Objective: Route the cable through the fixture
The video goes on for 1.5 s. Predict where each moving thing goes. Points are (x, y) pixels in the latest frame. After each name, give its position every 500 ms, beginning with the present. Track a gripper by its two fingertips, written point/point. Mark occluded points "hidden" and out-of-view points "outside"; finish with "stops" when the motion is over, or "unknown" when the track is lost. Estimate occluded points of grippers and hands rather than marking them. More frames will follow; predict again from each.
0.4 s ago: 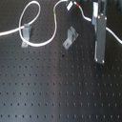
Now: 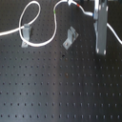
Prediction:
robot gripper: (96, 19)/(96, 15) (96, 10)/(96, 6) (94, 16)/(94, 12) (93, 22)/(93, 19)

